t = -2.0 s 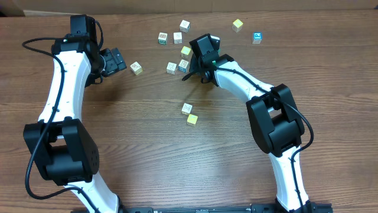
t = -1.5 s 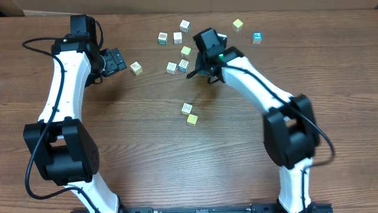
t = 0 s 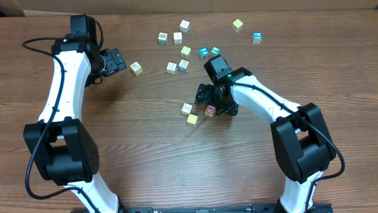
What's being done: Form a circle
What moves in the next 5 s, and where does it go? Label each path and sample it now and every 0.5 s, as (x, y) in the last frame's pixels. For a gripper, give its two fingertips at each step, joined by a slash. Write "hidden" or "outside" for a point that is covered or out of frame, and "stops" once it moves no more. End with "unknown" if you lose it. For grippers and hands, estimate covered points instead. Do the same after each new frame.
robot's right gripper: (200, 103)/(225, 110) (207, 104)/(218, 107) (209, 105)/(217, 109) (204, 102)/(215, 107) (207, 107)/(216, 111) (206, 108)/(218, 113) (209, 108)/(213, 110) (206, 105)/(211, 107) (203, 107)/(208, 109) (204, 108)/(209, 110) (201, 106)/(212, 111)

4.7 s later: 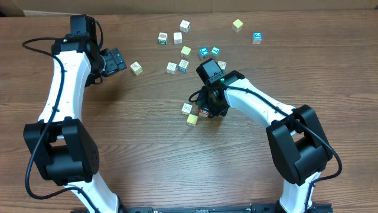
robot's right gripper: (204, 108)/(209, 110) (200, 105)/(213, 110) (209, 100)/(214, 102) (221, 102)/(221, 102) (216, 110)/(216, 110) (212, 112)/(212, 112) (212, 112)/(212, 112) (212, 112)/(212, 112) (211, 113)/(211, 113) (208, 115)/(208, 115) (212, 109)/(212, 109)

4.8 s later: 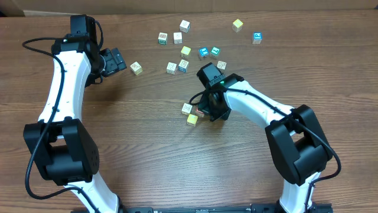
robot's right gripper: (210, 113)/(210, 113) (211, 104)/(216, 107) (206, 97)/(221, 104) (200, 104)/(216, 110) (197, 105)/(214, 111) (199, 107)/(216, 113) (199, 109)/(216, 114) (200, 109)/(217, 115) (200, 110)/(217, 115) (200, 111)/(218, 116) (201, 103)/(218, 109)

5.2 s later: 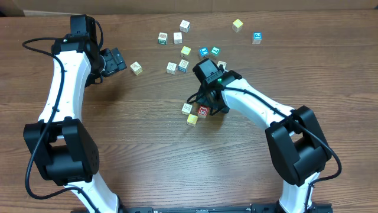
robot's right gripper: (204, 99)/(221, 105) (209, 101)/(223, 105) (207, 104)/(222, 109) (206, 106)/(221, 110) (206, 107)/(221, 111) (206, 107)/(221, 112) (206, 108)/(222, 112) (200, 99)/(218, 105) (195, 99)/(214, 104) (195, 101)/(216, 106) (195, 102)/(217, 108)

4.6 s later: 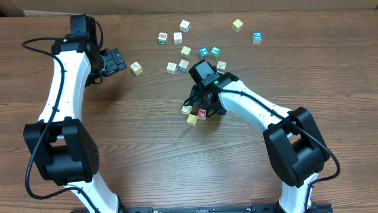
robot's right gripper: (196, 101)/(216, 107) (195, 102)/(217, 108) (193, 102)/(217, 108) (193, 103)/(218, 109) (193, 104)/(218, 110) (193, 103)/(218, 109) (196, 102)/(221, 108) (198, 104)/(223, 110) (199, 106)/(225, 112) stops

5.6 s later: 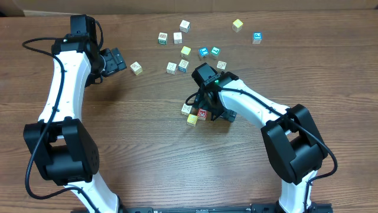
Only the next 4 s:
robot's right gripper: (203, 106)/(228, 115) (203, 106)/(228, 115) (200, 106)/(225, 114) (202, 107)/(227, 115) (202, 107)/(227, 116) (201, 103)/(226, 111) (220, 28)/(246, 40) (221, 47)/(244, 56) (220, 54)/(238, 60)

